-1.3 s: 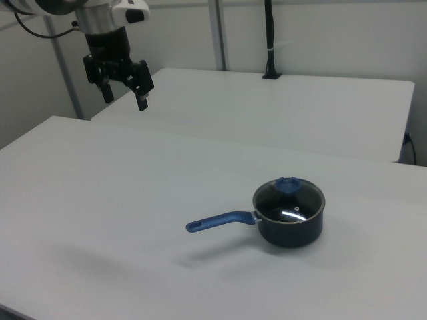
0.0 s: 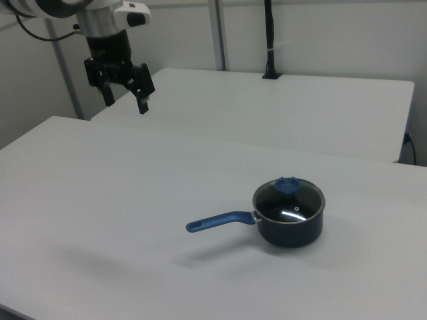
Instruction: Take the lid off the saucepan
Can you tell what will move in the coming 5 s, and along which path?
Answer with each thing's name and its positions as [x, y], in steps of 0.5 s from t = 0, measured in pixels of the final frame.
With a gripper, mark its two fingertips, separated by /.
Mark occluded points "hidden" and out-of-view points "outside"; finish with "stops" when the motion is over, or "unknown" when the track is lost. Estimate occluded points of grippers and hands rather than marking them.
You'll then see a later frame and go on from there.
gripper: [145, 112]/[114, 105] [172, 124]/[141, 118] [237, 152]/[212, 141] [280, 184]/[270, 163] [297, 205]/[292, 180] [298, 204]/[293, 182] [299, 206]/[294, 183] [302, 202]/[296, 178] [300, 203]/[295, 181] [300, 191]/[295, 176] [261, 161]/[253, 149]

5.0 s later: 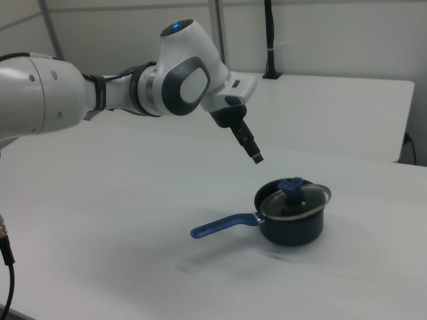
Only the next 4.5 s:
glass lid with blue knob: [295, 200] [294, 200] [294, 199] [291, 192] [285, 177] [230, 191] [172, 205] [155, 213] [158, 219] [160, 224]
gripper: [261, 161]/[253, 149] [278, 184]/[268, 164] [296, 202]/[284, 180] [300, 201]/[293, 187] [292, 179]/[283, 167] [188, 153]/[176, 147] [163, 195]/[147, 193] [163, 219]/[147, 218] [173, 213]/[148, 208] [170, 164]/[146, 158]

